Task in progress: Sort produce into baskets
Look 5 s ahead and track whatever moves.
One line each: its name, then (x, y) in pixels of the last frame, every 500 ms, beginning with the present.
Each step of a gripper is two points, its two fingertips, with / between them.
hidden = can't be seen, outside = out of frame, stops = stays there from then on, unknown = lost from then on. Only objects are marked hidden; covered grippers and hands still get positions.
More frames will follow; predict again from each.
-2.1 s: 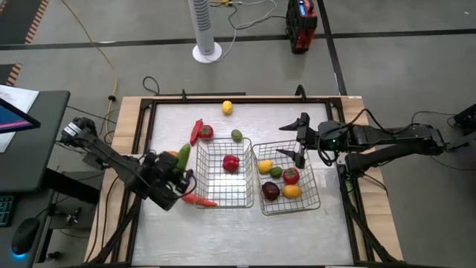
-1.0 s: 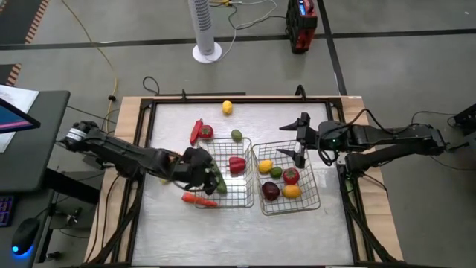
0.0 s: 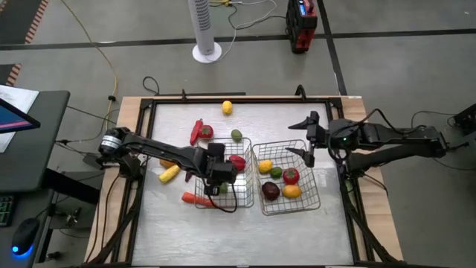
green cucumber: (219, 176) (219, 175) (218, 176) (219, 175) (219, 175) (221, 171) (221, 170) (221, 169) (223, 168) (231, 169) (230, 170)
orange carrot: (199, 200) (199, 200) (199, 200) (199, 200) (199, 200) (199, 199) (195, 198) (183, 196) (181, 185) (193, 172) (219, 157)
red bell pepper: (236, 164) (236, 164) (236, 164) (236, 164) (236, 163) (236, 158) (237, 158) (237, 158) (238, 158) stops
wire basket: (225, 173) (225, 173) (225, 173) (225, 173) (225, 173) (227, 168) (226, 167) (225, 167) (226, 166) (232, 165) (232, 165)
robot's left gripper: (222, 164)/(221, 175) (197, 178)/(198, 189) (175, 196)/(178, 206) (183, 188)/(186, 198) (188, 188)/(191, 202) (191, 192)/(193, 206) (184, 194)/(185, 201) (169, 190)/(170, 198) (171, 181)/(173, 189) (178, 168)/(181, 175) (213, 150)/(217, 161)
robot's right gripper: (285, 148)/(288, 127) (284, 149)/(288, 129) (283, 151)/(286, 130) (284, 156)/(286, 134) stops

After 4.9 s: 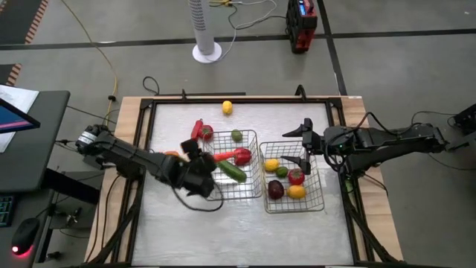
yellow corn cob: hidden hidden (171, 172) (171, 172) (171, 172) (172, 174) (171, 175) (171, 175) (171, 174) (186, 155) (213, 145)
orange-brown potato: (170, 159) (170, 159) (170, 159) (170, 159) (167, 159) (156, 166) (151, 171) stops
robot's left gripper: (210, 153)/(214, 162) (192, 140)/(197, 153) (185, 131)/(192, 144) (168, 144)/(177, 152) (169, 151)/(177, 160) (168, 157)/(173, 166) (174, 154)/(178, 161) (171, 167)/(178, 176) (171, 171)/(174, 174) (181, 144)/(184, 148) (214, 140)/(218, 148)

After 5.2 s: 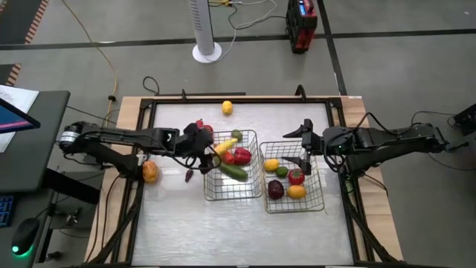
small purple eggplant: (189, 175) (189, 175) hidden hidden hidden hidden (207, 158) (218, 177) (228, 188) stops
robot's left gripper: (212, 142)/(217, 153) (183, 148)/(191, 158) (184, 167)/(191, 175) (187, 167)/(195, 176) (188, 172)/(193, 177) (190, 174)/(191, 176) (197, 155)/(199, 157) (212, 161)/(216, 169) (173, 161)/(179, 170) (162, 166)/(167, 176) (154, 167)/(154, 178)

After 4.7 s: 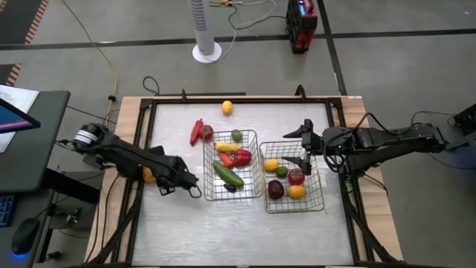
orange-brown potato: (150, 173) (150, 171) (151, 170) (162, 169) (173, 176) hidden hidden hidden (187, 156) (217, 150) (221, 156)
robot's left gripper: (158, 165)/(161, 176) (153, 169)/(152, 180) (151, 174)/(146, 185) (164, 170)/(158, 179) (172, 173)/(173, 184) (179, 179)/(185, 190) (170, 175)/(178, 190) (169, 180)/(175, 192) (183, 153)/(191, 165) (215, 147)/(223, 161) (196, 137)/(206, 153)

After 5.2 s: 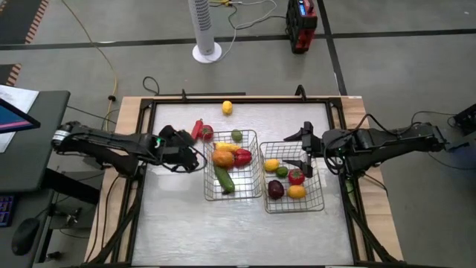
orange-brown potato: (222, 159) (222, 159) (222, 159) (222, 159) (223, 158) (223, 158) (225, 157) (225, 157) (228, 157) stops
long red chili pepper: (196, 132) (196, 132) (196, 132) (196, 132) (199, 129) (202, 126) (201, 126) (206, 145) (210, 146) (219, 153) (219, 153)
robot's left gripper: (188, 138)/(198, 151) (185, 134)/(195, 141) (187, 133)/(197, 139) (187, 132)/(196, 138) (191, 135)/(200, 141) (199, 134)/(201, 135) (191, 125)/(194, 127) (202, 155)/(204, 160) (207, 152)/(209, 161) (206, 147)/(209, 155) (195, 126)/(201, 132)

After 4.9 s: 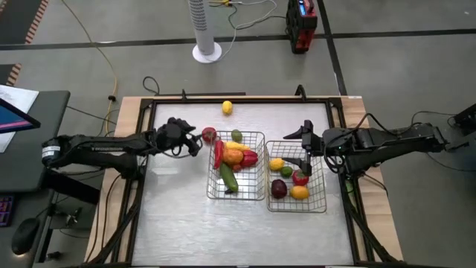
round red fruit: (209, 135) (208, 129) (209, 132) (208, 130) (207, 125) (206, 118) (227, 128) (248, 138) (277, 154) (293, 167) (298, 162)
robot's left gripper: (196, 129)/(202, 135) (194, 123)/(200, 130) (194, 120)/(200, 131) (202, 118)/(210, 132) (207, 121)/(214, 135) (208, 110)/(213, 122) (219, 99)/(226, 112) (252, 128)/(255, 143) (278, 145)/(279, 161) (263, 129)/(266, 147) (237, 96)/(246, 108)
robot's right gripper: (282, 159)/(283, 138) (280, 152)/(283, 132) (279, 148)/(284, 128) (279, 148)/(284, 128) (280, 148)/(284, 129) (280, 149)/(284, 129) (280, 148)/(284, 129) (278, 142)/(284, 122) (280, 142)/(286, 122) stops

